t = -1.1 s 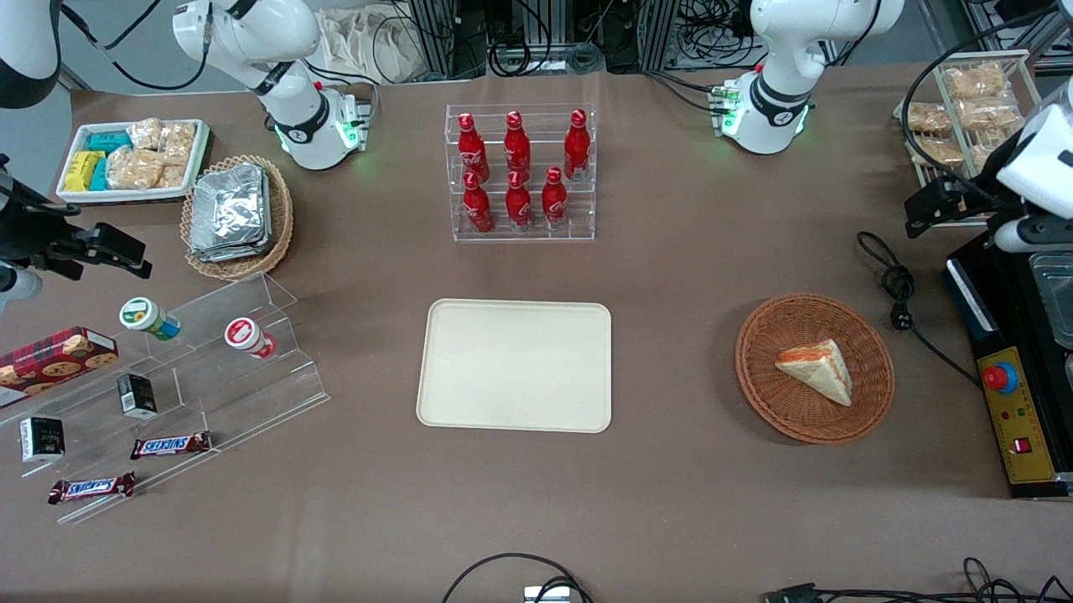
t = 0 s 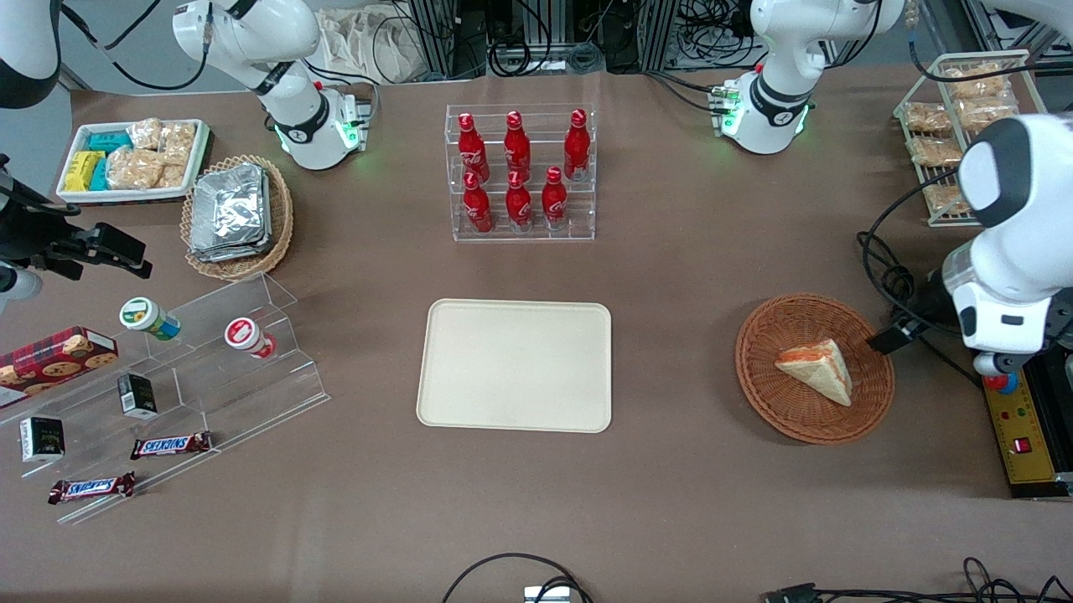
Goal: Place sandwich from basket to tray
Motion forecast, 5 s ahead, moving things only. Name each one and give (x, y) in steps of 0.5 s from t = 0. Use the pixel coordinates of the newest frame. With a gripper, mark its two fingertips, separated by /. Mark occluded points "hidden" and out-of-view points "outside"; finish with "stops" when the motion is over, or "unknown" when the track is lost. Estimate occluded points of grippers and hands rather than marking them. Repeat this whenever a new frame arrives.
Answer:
triangular sandwich: (818, 370) (818, 370) (818, 370) (818, 370) (818, 370) (808, 361) (740, 343) (633, 349) (586, 359) (585, 367) (583, 368)
gripper: (873, 343)/(913, 309) (837, 371)/(864, 333) (819, 375)/(842, 339) (813, 380)/(833, 346) (815, 374)/(824, 359) (814, 355)/(825, 347) (739, 322)/(750, 319) (616, 318)/(625, 318) (588, 349)/(596, 350) (585, 353)/(593, 354) (569, 356)/(598, 359)

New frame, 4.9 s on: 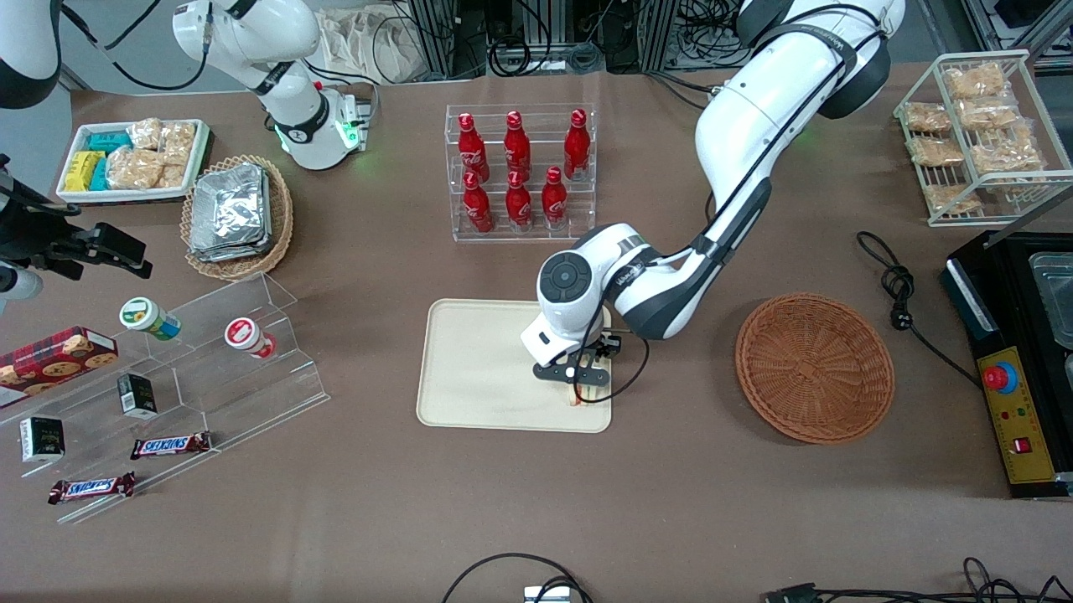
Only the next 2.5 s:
gripper: (573, 355)/(596, 357) (577, 361)/(628, 358) (698, 357)/(759, 350) (820, 318)/(887, 313) (846, 280)/(915, 278) (843, 280)/(912, 279)

